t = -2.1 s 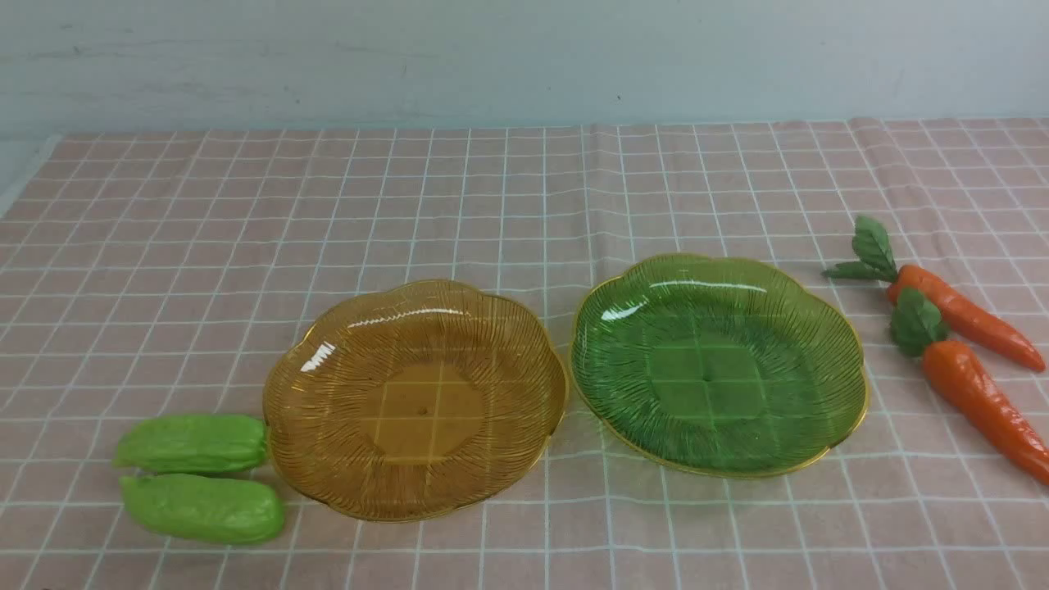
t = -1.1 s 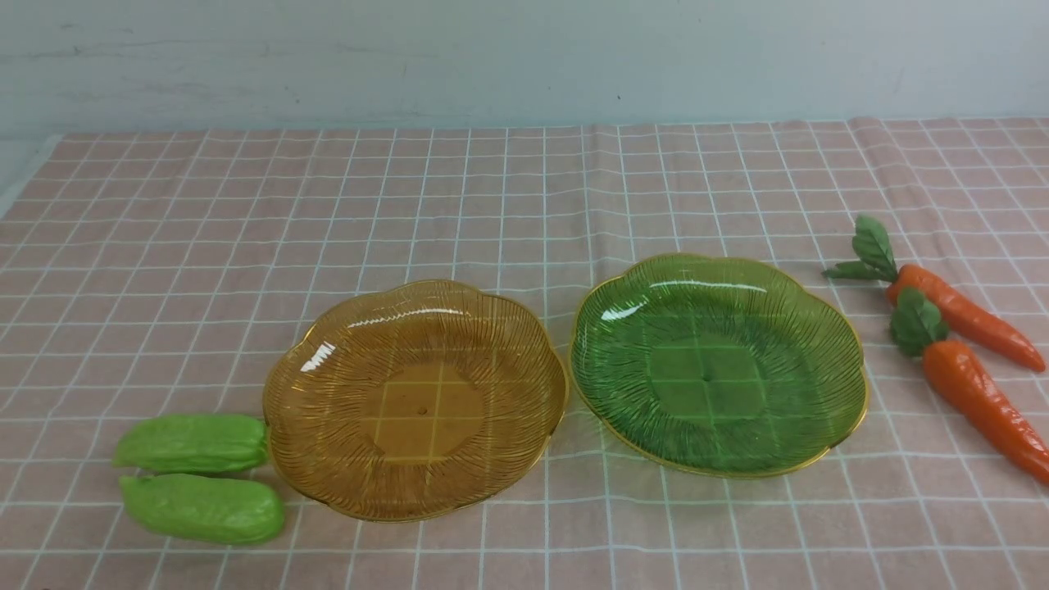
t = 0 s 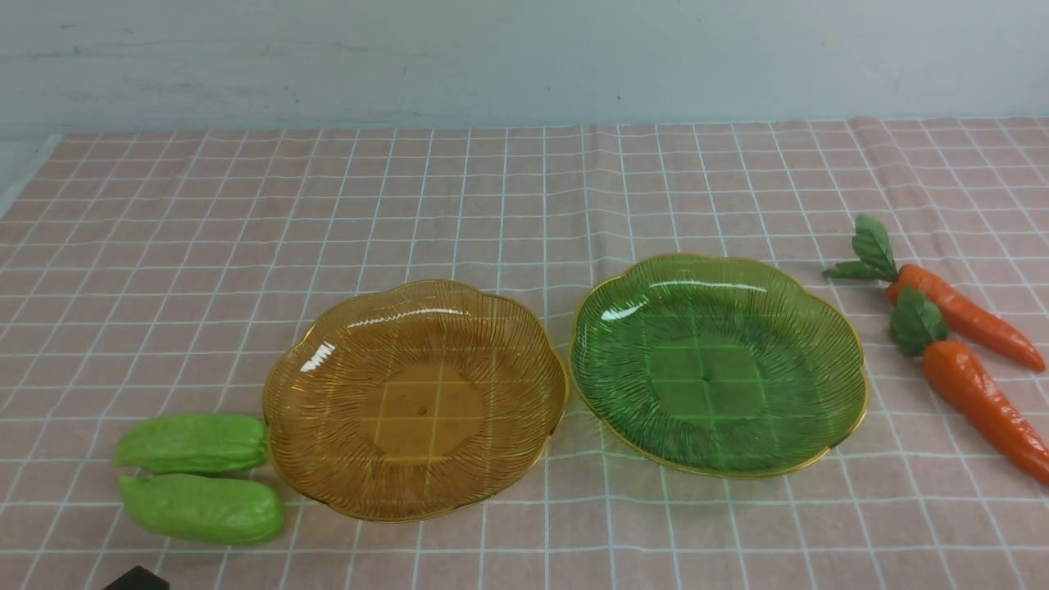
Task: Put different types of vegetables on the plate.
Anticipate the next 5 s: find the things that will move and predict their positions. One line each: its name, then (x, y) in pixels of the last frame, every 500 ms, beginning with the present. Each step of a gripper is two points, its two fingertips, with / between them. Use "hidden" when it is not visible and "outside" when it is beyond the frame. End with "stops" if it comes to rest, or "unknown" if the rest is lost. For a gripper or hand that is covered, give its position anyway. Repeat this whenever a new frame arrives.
orange carrot with leaves: (974, 390) (974, 390) (974, 390) (976, 392) (952, 382) (788, 299) (715, 350) (705, 367) stops
orange carrot with leaves: (939, 298) (939, 298) (939, 298) (939, 298) (939, 298) (939, 298) (939, 298) (896, 295) (814, 289) (733, 283) (707, 316)
robot's left gripper: (138, 575)/(138, 575) (144, 526)/(144, 526) outside outside/(277, 587) outside/(279, 586) outside/(279, 584) (243, 572)/(274, 561) (241, 565)/(272, 554) (241, 565)/(272, 553) (240, 562)/(271, 548) (136, 486)/(199, 466)
robot's right gripper: outside outside outside (959, 380)/(1023, 370) (956, 397)/(1000, 385) (728, 277)/(764, 272) (872, 273)/(953, 251) (917, 314)/(965, 298) (866, 236)/(901, 237) (712, 271)/(745, 264) (678, 273)/(747, 258)

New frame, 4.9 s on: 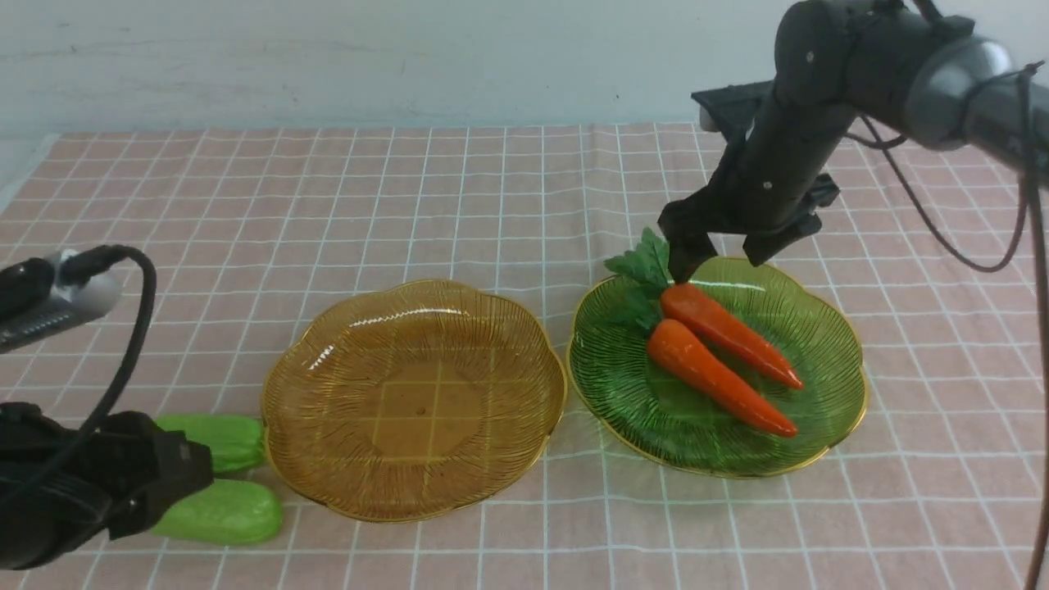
green gourd: (203, 508) (203, 508) (207, 505) (207, 466) (207, 428) (229, 398) (340, 405) (364, 400) stops
green gourd: (193, 444) (193, 444) (195, 439) (197, 431) (200, 423) (202, 416) (202, 416) (202, 416) (202, 416) (259, 364) (335, 341)
robot's left gripper: (178, 490)/(229, 471) (62, 547)/(143, 518) (151, 532)/(214, 494) (183, 515)/(237, 473) (170, 540)/(212, 517) (260, 366)/(301, 353) (362, 372)/(404, 363) (239, 332)/(324, 306) (163, 412)/(229, 372) (204, 366)/(244, 350) (424, 370)/(479, 365)
robot's right gripper: (674, 287)/(741, 270) (748, 283)/(805, 275) (774, 322)/(818, 315) (771, 322)/(814, 314) (765, 321)/(809, 315) (787, 311)/(805, 306) (941, 273)/(942, 273) (981, 353)/(981, 353) (979, 353)/(979, 352) (972, 354)/(972, 354) outside

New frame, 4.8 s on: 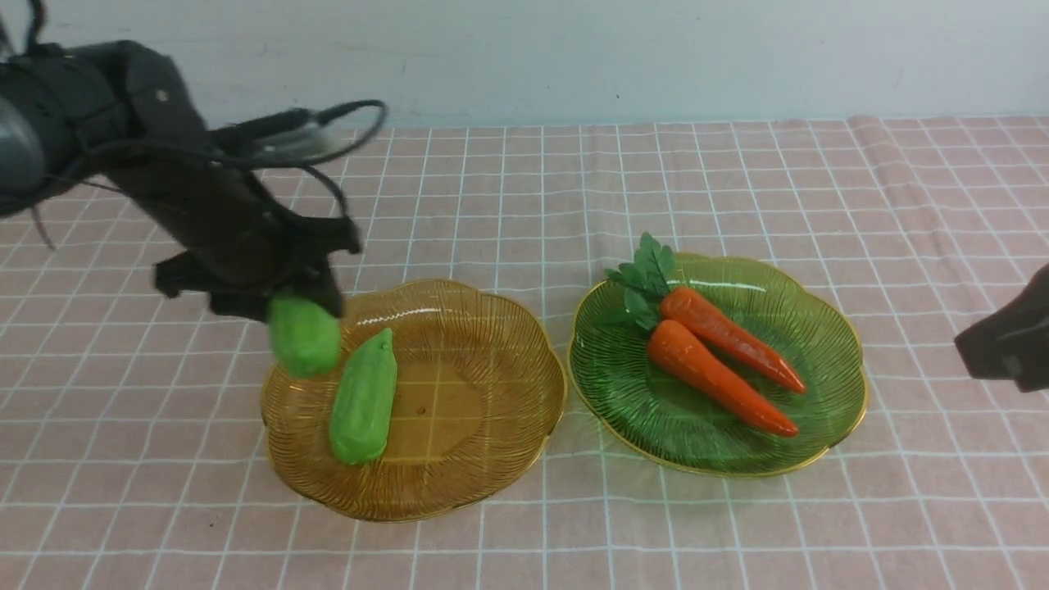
green gourd: (302, 325) (384, 365) (423, 383) stops
robot's left gripper: (405, 352)/(445, 346) (430, 375)/(464, 372) (439, 353)/(439, 353) (343, 259)/(343, 259) (131, 204)/(131, 204) outside outside (66, 498)/(66, 498) outside outside outside
robot's right gripper: (990, 348)/(991, 348) outside outside outside outside stops

